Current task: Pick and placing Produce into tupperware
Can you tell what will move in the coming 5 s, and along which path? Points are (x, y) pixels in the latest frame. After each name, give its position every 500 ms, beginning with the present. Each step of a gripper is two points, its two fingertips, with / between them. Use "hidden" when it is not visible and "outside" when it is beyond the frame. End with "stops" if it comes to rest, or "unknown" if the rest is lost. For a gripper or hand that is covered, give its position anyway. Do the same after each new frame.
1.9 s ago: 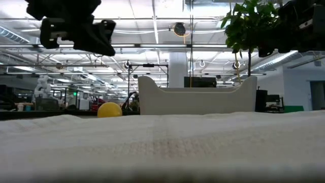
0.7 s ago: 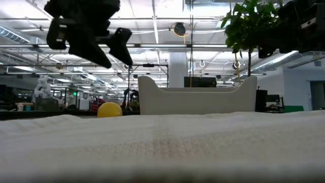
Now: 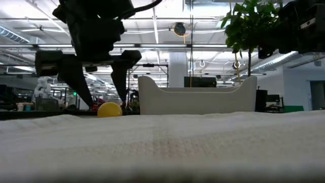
yellow lemon: (110, 112) (110, 112) (111, 112) (111, 112) (107, 112) (104, 112) (105, 112) (107, 112) (110, 110) (113, 108) (116, 80)
robot's left gripper: (126, 101)/(96, 108) (132, 106)/(104, 115) (128, 121)/(99, 130) (126, 123)/(99, 130) (130, 119)/(105, 120) (129, 119)/(104, 121) (125, 121)/(98, 123) (124, 121)/(95, 125) (121, 122)/(97, 124) (124, 120)/(102, 123) (132, 82)/(117, 83)

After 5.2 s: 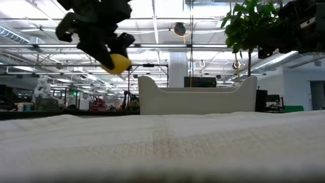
yellow lemon: (116, 64) (121, 59) (152, 44) (178, 52) (209, 72) (213, 83) (216, 91) (220, 90) (222, 89) (220, 90) (218, 91)
robot's left gripper: (130, 70)/(117, 70) (132, 66)/(121, 62) (161, 45)/(157, 38) (191, 49)/(188, 42) (222, 75)/(220, 71) (230, 89)/(228, 87) (226, 94)/(230, 91) (225, 98)/(222, 101) (233, 89)/(231, 92) (231, 91)/(225, 98) (225, 93)/(222, 96)

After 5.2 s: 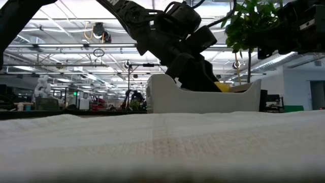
yellow lemon: (217, 91) (219, 94) (222, 96) (222, 97) (222, 97) (220, 98) hidden hidden hidden hidden hidden
white plastic container: (203, 98) (202, 97) (202, 97) (202, 97) (201, 97) (201, 97) (200, 97) (200, 97) (199, 97) stops
robot's left gripper: (226, 93)/(223, 96) (231, 97)/(227, 102) (231, 99)/(228, 103) (232, 99)/(227, 102) (232, 100)/(225, 102) (230, 102)/(223, 104) (231, 102)/(223, 104) (234, 79)/(227, 84) (192, 65)/(190, 64) (175, 54)/(175, 54) (152, 75)/(152, 75)
robot's right gripper: (246, 41)/(246, 41) (246, 41)/(246, 41) (246, 41)/(246, 41) (246, 40)/(246, 40) (246, 40)/(246, 40) (246, 40)/(246, 40) (246, 40)/(246, 40) (246, 40)/(246, 40) (246, 46)/(246, 46) (246, 50)/(246, 50) (244, 70)/(244, 70)

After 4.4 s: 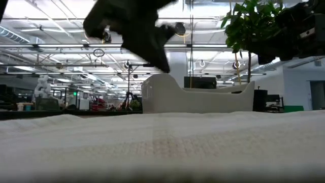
white plastic container: (197, 97) (197, 97) (197, 97) (197, 97) (198, 97) (204, 98) (209, 98) stops
robot's left gripper: (168, 74)/(168, 74) (155, 66)/(155, 66) (151, 71)/(151, 71) (131, 87)/(131, 87) (141, 94)/(141, 94) (150, 93)/(150, 93) (153, 94)/(153, 94) (156, 93)/(156, 93) (157, 93)/(157, 93) (157, 93)/(157, 93) (153, 95)/(153, 95)
robot's right gripper: (247, 50)/(247, 50) (244, 67)/(244, 67) (243, 80)/(243, 80) (242, 87)/(242, 87) (238, 93)/(238, 93) (238, 98)/(238, 98) (240, 95)/(240, 95) (245, 95)/(245, 95) (246, 93)/(246, 93) (246, 93)/(246, 93) (245, 89)/(245, 89)

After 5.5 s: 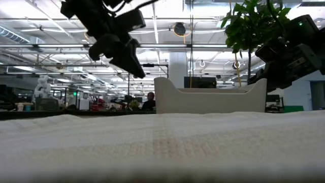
robot's left gripper: (145, 79)/(145, 79) (133, 43)/(133, 43) (117, 38)/(117, 38) (106, 33)/(106, 33) (97, 17)/(97, 17) (86, 23)/(86, 23) (81, 33)/(81, 33) (81, 41)/(81, 41) (81, 42)/(81, 42) (77, 42)/(77, 42) (78, 46)/(78, 46)
robot's right gripper: (246, 90)/(246, 90) (246, 77)/(246, 77) (249, 52)/(249, 52) (256, 36)/(256, 36) (260, 28)/(260, 28) (260, 31)/(260, 31) (260, 32)/(260, 32) (260, 38)/(260, 38) (260, 41)/(260, 41) (267, 33)/(267, 33) (267, 30)/(267, 30)

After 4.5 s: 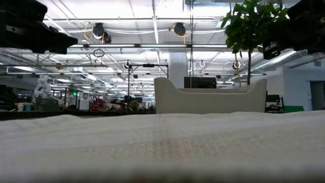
robot's left gripper: (77, 42)/(77, 42) (78, 46)/(78, 46) (80, 47)/(80, 47) (81, 51)/(81, 51) (81, 54)/(81, 54) (82, 55)/(82, 54) (82, 55)/(81, 55) (82, 55)/(81, 54) (82, 45)/(82, 45) stops
robot's right gripper: (267, 33)/(267, 33) (267, 30)/(267, 30) (269, 32)/(269, 32) (269, 32)/(269, 32) (273, 29)/(273, 29) (273, 29)/(273, 29) (277, 27)/(277, 27) (277, 22)/(277, 22) stops

